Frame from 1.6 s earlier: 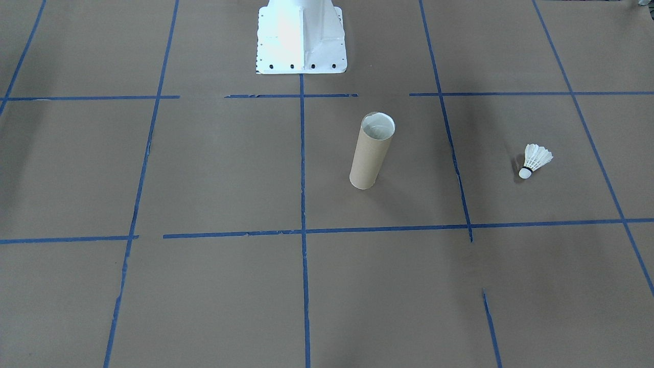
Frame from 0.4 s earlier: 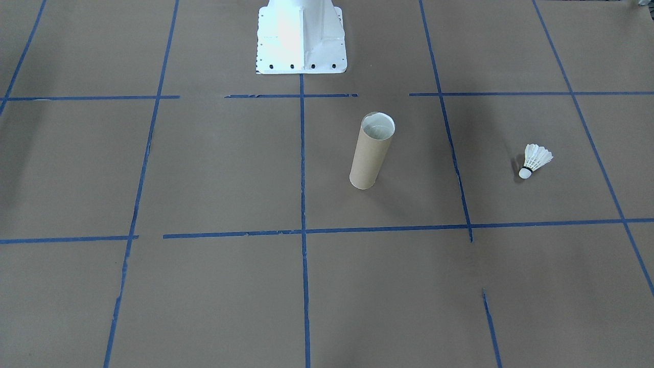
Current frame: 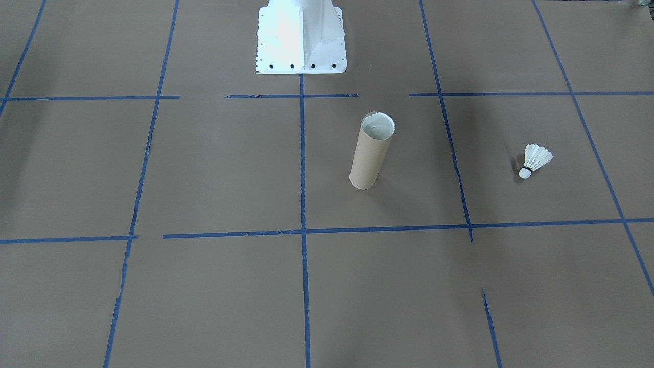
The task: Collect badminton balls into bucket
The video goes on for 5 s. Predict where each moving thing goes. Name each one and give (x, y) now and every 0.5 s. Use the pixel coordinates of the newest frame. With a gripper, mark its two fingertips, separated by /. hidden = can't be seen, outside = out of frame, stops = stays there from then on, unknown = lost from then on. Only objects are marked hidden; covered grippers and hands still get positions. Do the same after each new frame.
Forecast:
white shuttlecock: (534, 159) (534, 159) (534, 159) (534, 159) (534, 159) (534, 159) (534, 159) (533, 158) (527, 152) (522, 146) (515, 137)
black two-finger gripper: outside outside (637, 144)/(646, 141) (605, 146)/(618, 142) (579, 148)/(594, 144) (559, 150)/(574, 146) (541, 153)/(556, 149) (528, 154)/(542, 149) (523, 150)/(533, 146) (518, 146)/(524, 143) (510, 137)/(515, 135)

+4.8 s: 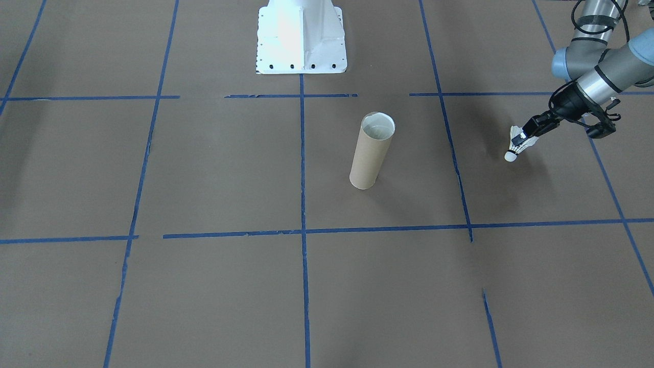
white shuttlecock: (519, 143) (509, 130) (500, 116) (483, 102) (455, 87) (431, 81) (413, 92) (395, 102) (393, 107) (392, 106) (392, 101)
black two-finger gripper: (515, 143)/(519, 141) (504, 129)/(509, 127) (493, 116)/(498, 114) (474, 101)/(480, 99) (444, 85)/(450, 84) (417, 79)/(423, 78) (398, 91)/(404, 90) (380, 102)/(386, 101) (379, 108)/(384, 105) (378, 107)/(383, 103) (378, 102)/(383, 98)

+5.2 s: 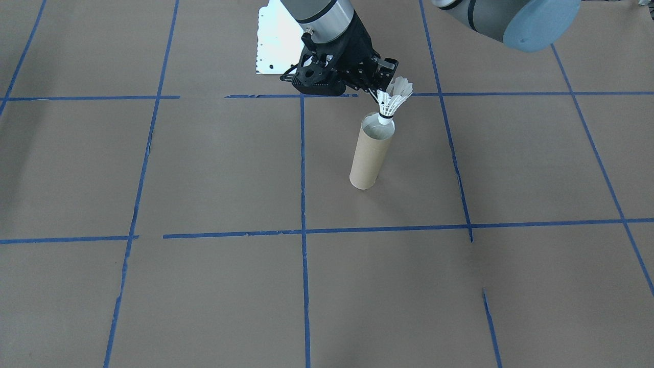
white shuttlecock: (391, 99) (386, 109) (382, 120) (377, 129) stops
black two-finger gripper: (378, 100)/(383, 96) (372, 98)/(390, 96) (367, 95)/(396, 97) (367, 95)/(408, 99) (420, 114)/(468, 123) (473, 132)/(528, 146) (528, 151)/(589, 169) (592, 172)/(653, 188) outside outside outside

